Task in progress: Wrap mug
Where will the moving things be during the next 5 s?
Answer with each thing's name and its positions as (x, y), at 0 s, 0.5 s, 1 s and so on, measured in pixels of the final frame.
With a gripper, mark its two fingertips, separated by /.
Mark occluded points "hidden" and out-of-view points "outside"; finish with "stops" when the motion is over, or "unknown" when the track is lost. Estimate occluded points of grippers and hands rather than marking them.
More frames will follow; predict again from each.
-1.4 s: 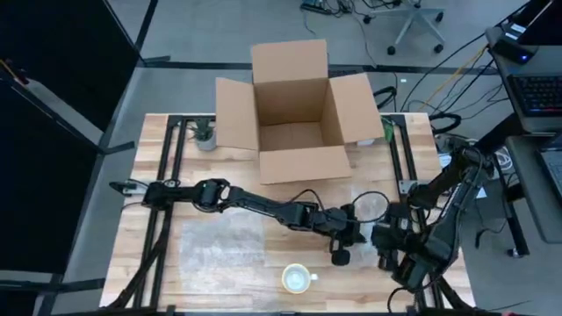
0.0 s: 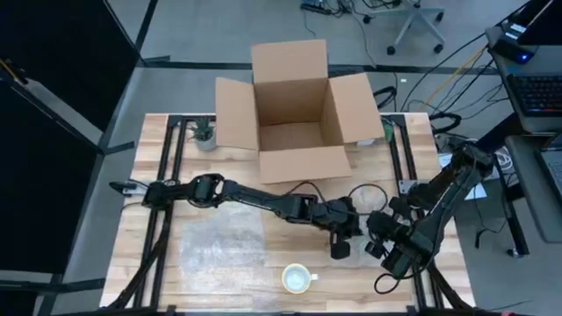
open cardboard box: (296, 119) (296, 119) (296, 119) (296, 119) (297, 119) (298, 119) (302, 119) (306, 118) stops
bubble wrap sheet: (365, 229) (359, 228) (354, 227) (351, 226) (350, 226) (350, 226) (351, 226) (351, 226) stops
left gripper: (361, 232)/(361, 234) (355, 226)/(355, 228) (348, 219)/(348, 222) (335, 212)/(335, 215) (322, 207)/(322, 210) (323, 213)/(323, 217) (327, 213)/(326, 217) (331, 213)/(330, 217) (337, 214)/(335, 219) (349, 219)/(347, 229) (352, 220)/(351, 231)
right gripper: (369, 232)/(364, 248) (368, 232)/(363, 249) (367, 232)/(362, 249) (367, 233)/(363, 250) (367, 233)/(364, 251) (367, 233)/(364, 250) (370, 229)/(365, 244) (372, 224)/(365, 238) (373, 222)/(366, 235) (369, 226)/(366, 240) (364, 228)/(363, 243)

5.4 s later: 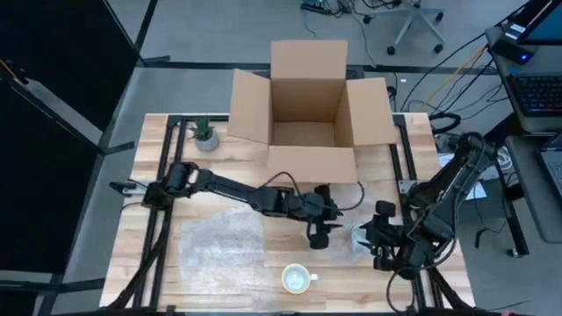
bubble wrap sheet: (355, 226) (349, 226) (346, 226) (348, 226) (343, 226) (343, 226) (345, 226) (352, 228) (357, 234) (358, 240) (358, 239)
left gripper: (343, 214)/(343, 226) (312, 215)/(309, 226) (308, 222)/(304, 235) (320, 216)/(315, 233) (290, 224)/(288, 239) (299, 221)/(298, 236) (313, 212)/(312, 229) (334, 213)/(331, 225) (347, 228)/(345, 233) (353, 241)/(352, 243) (354, 238)/(353, 241)
right gripper: (358, 227)/(357, 243) (358, 231)/(357, 246) (357, 234)/(356, 250) (357, 234)/(356, 250) (357, 234)/(356, 250) (357, 234)/(356, 250) (357, 234)/(356, 250) (363, 239)/(361, 254) (368, 241)/(366, 256) (369, 240)/(367, 255) (359, 237)/(358, 252)

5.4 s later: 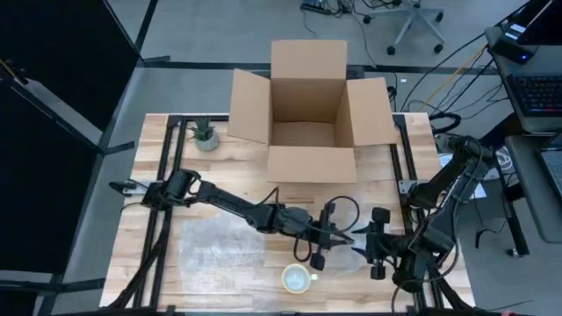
left gripper: (354, 241)/(353, 243) (356, 239)/(354, 241) (338, 233)/(335, 237) (328, 229)/(326, 240) (338, 212)/(337, 226) (350, 216)/(349, 231) (363, 226)/(361, 241) (361, 233)/(360, 248) (361, 241)/(360, 255) stops
right gripper: (351, 232)/(351, 248) (351, 235)/(353, 240) (351, 235)/(353, 238) (351, 234)/(352, 237) (350, 233)/(352, 238) (357, 238)/(358, 246) (366, 244)/(366, 257) (369, 243)/(370, 256) (378, 252)/(383, 269) (380, 254)/(381, 268) (377, 252)/(377, 265)

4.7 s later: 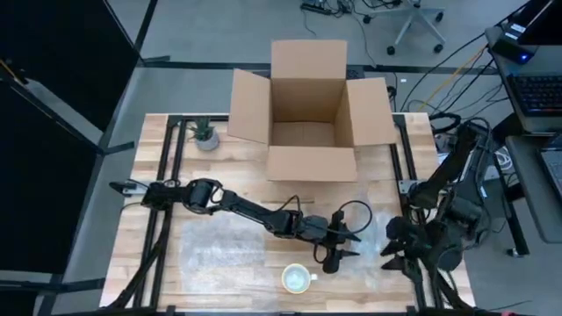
left gripper: (362, 241)/(360, 255) (361, 242)/(360, 255) (361, 242)/(360, 255) (361, 242)/(360, 255) (361, 242)/(360, 255) (361, 241)/(360, 255) (361, 241)/(360, 255) (352, 234)/(351, 248) (357, 232)/(356, 247) stops
right gripper: (380, 255)/(380, 268) (375, 250)/(374, 264) (370, 245)/(368, 260) (365, 243)/(364, 256) (364, 250)/(365, 257) (352, 241)/(353, 245) (350, 237)/(350, 241) (350, 238)/(351, 241) (354, 253)/(355, 256) stops

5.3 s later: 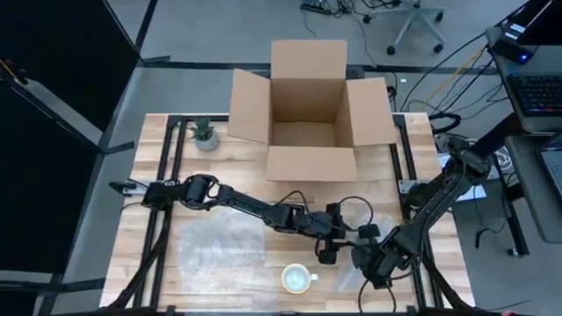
right gripper: (352, 251)/(353, 255) (351, 250)/(352, 254) (351, 250)/(351, 253) (350, 249)/(351, 252) (351, 246)/(352, 251) (351, 239)/(354, 252) (351, 236)/(353, 254) (350, 236)/(351, 253) (349, 231)/(360, 255) (370, 219)/(373, 243) (376, 224)/(380, 241)

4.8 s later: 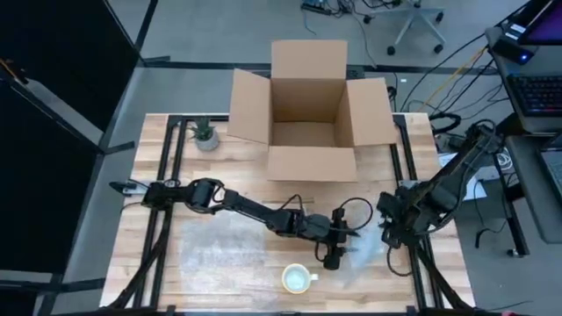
right gripper: (378, 226)/(385, 243) (371, 221)/(372, 239) (362, 226)/(362, 241) (352, 233)/(352, 244) (348, 235)/(349, 244) stops

